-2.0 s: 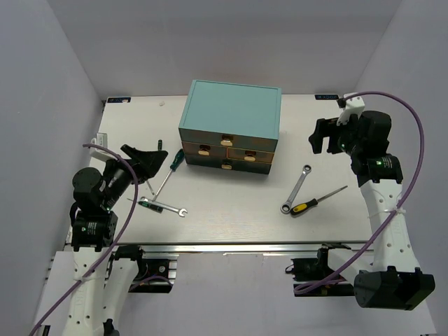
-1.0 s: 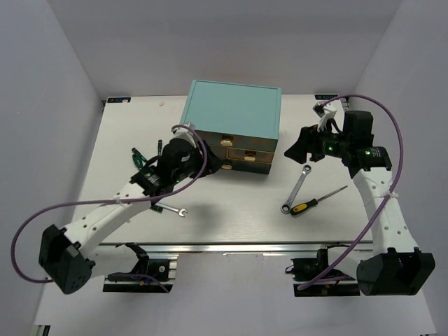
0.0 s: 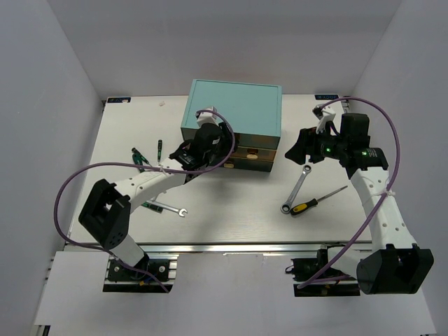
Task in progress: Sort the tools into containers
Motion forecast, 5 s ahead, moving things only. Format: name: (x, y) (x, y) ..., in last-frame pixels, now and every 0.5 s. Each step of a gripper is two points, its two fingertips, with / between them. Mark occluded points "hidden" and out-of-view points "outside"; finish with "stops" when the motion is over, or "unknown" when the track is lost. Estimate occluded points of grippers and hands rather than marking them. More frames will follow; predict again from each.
wide clear drawer: (230, 134) (225, 143) (219, 153) stops
small clear drawer: (253, 153) (248, 155) (244, 158) stops
yellow and black screwdriver: (315, 202) (315, 202) (315, 202) (315, 202) (315, 202) (315, 203) (316, 204) (310, 175) (240, 128) (219, 146) (217, 155)
robot's left gripper: (226, 142)/(236, 140) (221, 154)/(230, 152) (213, 171)/(221, 170) (202, 175)/(217, 176) (183, 183)/(195, 183) (171, 190)/(184, 188) (170, 193)/(183, 190) (170, 194)/(182, 190) (169, 194)/(182, 190) (174, 189)/(187, 186) (196, 178)/(198, 178)
robot's right gripper: (286, 154)/(299, 150) (286, 157)/(300, 153) (287, 162)/(301, 158) (290, 177)/(303, 163) (308, 226)/(303, 206) (307, 218)/(302, 202) (307, 215)/(305, 208) (299, 176)/(298, 168) (218, 126)/(221, 116) (208, 152)/(215, 138) (235, 122)/(235, 122)

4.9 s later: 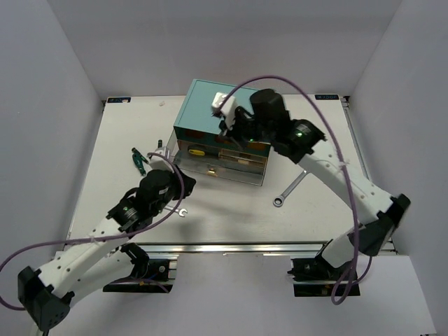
wide clear drawer: (217, 158) (222, 144) (223, 138) stops
small clear drawer: (200, 148) (200, 148) (200, 148) (200, 148) (200, 148) (195, 156) (192, 163) stops
robot's left gripper: (192, 180)/(194, 180) (203, 160)/(213, 158) (209, 145)/(211, 144) (187, 156)/(198, 148) (198, 155)/(205, 149) (195, 163)/(199, 159) (186, 178)/(191, 174) (177, 184)/(185, 179) (164, 190)/(168, 187) (159, 212)/(167, 202) (150, 214)/(157, 204)
robot's right gripper: (220, 135)/(220, 135) (258, 131)/(258, 131) (275, 146)/(275, 146) (280, 153)/(280, 153) (281, 154)/(281, 154) (281, 156)/(281, 156) (279, 175)/(285, 165) (281, 196)/(281, 179) (287, 203)/(285, 191) (283, 202)/(282, 189) (282, 201)/(282, 187)

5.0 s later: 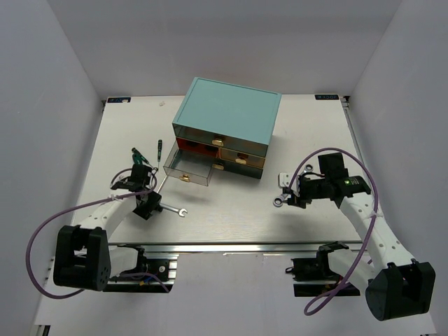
small black-green precision screwdriver: (147, 205) (147, 206) (145, 203) (160, 168) (183, 160) (192, 164) (193, 169) stops
small black-green precision screwdriver: (160, 153) (160, 153) (160, 153) (160, 153) hidden hidden (160, 153) (160, 153) (164, 153) (160, 154) (154, 145)
robot's left gripper: (150, 214)/(157, 204) (152, 210)/(154, 207) (149, 215)/(151, 212) (163, 170)/(165, 168) (194, 165)/(196, 164) (190, 147)/(190, 147) (141, 174)/(150, 165) (152, 145)/(159, 140) (162, 150)/(170, 148) (157, 154)/(158, 154) (153, 143)/(154, 143)
robot's right gripper: (282, 201)/(282, 187) (282, 200)/(282, 187) (281, 200)/(281, 186) (279, 199)/(280, 185) (279, 198)/(280, 184) (279, 198)/(280, 184) (274, 190)/(278, 179) (275, 183)/(281, 174) (276, 181)/(282, 172) stops

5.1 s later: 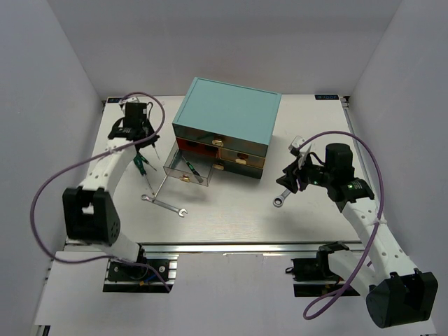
small black-green precision screwdriver: (153, 143) (169, 141) (184, 150) (189, 160) (187, 163) stops
small black-green precision screwdriver: (143, 158) (143, 158) hidden (143, 158) (143, 158) (143, 159) (142, 158) (146, 157) (162, 150) (183, 159) (188, 165)
robot's left gripper: (150, 139)/(152, 139) (174, 145)/(175, 144) (189, 154)/(192, 150) (166, 146)/(166, 146) (150, 162)/(156, 157) (141, 164)/(149, 158) (139, 154)/(139, 154) (134, 144)/(134, 144) (175, 149)/(175, 149) (182, 157)/(185, 152) (175, 154)/(175, 154)

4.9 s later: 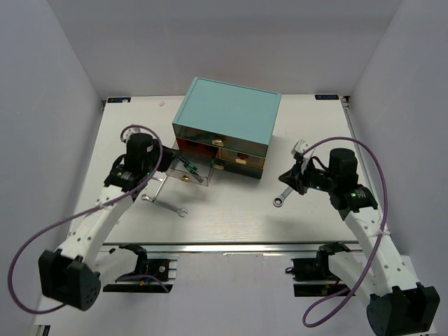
small clear drawer: (190, 165) (190, 165) (195, 156) (198, 148) (198, 148) (198, 148) (198, 147) (199, 144) (199, 144) (196, 144) (194, 144)
small clear drawer: (242, 157) (242, 157) (242, 157) (242, 157) (242, 157) (242, 157) (242, 156) (243, 154) (243, 154) (237, 164) (230, 172)
small black-green precision screwdriver: (193, 169) (193, 169) (197, 161) hidden hidden hidden hidden hidden hidden hidden hidden
robot's left gripper: (178, 152)/(178, 152) (181, 200)/(181, 200) (195, 164)/(195, 164) (200, 161)/(202, 156) (197, 169)/(197, 169) (226, 173)/(229, 168) (243, 165)/(248, 157) (242, 162)/(246, 155) (245, 158)/(246, 157) (236, 173)/(237, 172) (227, 183)/(228, 182)
robot's right gripper: (279, 177)/(279, 177) (278, 177)/(278, 177) (280, 175)/(280, 175) (280, 176)/(281, 174) (280, 177)/(282, 174) (276, 182)/(283, 172) (277, 184)/(284, 174) (278, 184)/(285, 174) (278, 185)/(285, 175) (278, 186)/(285, 175) (276, 194)/(282, 176)

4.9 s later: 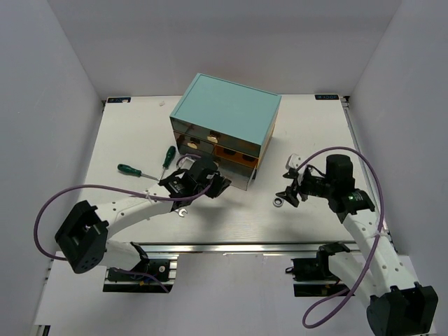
silver ratchet ring wrench: (293, 186) (293, 186) (293, 186) (293, 186) (291, 188) (288, 191) (283, 191) (267, 186) (224, 178) (224, 171) (225, 167)
large green-handled screwdriver: (164, 170) (156, 170) stops
robot's left gripper: (228, 182)/(228, 181) (221, 185)/(221, 184) (208, 188)/(211, 182) (163, 199)/(168, 187) (156, 209)/(164, 196) (156, 209)/(164, 196) (156, 209)/(164, 196) (155, 208)/(164, 195) (157, 206)/(167, 194) stops
robot's right gripper: (276, 193)/(283, 176) (280, 203)/(280, 188) (286, 199)/(281, 184) (293, 189)/(286, 177) (297, 190)/(291, 182) (293, 189)/(291, 186) (287, 191)/(285, 188) (270, 188)/(267, 184) (215, 182)/(214, 177) (216, 173)/(214, 169) (230, 169)/(228, 165)

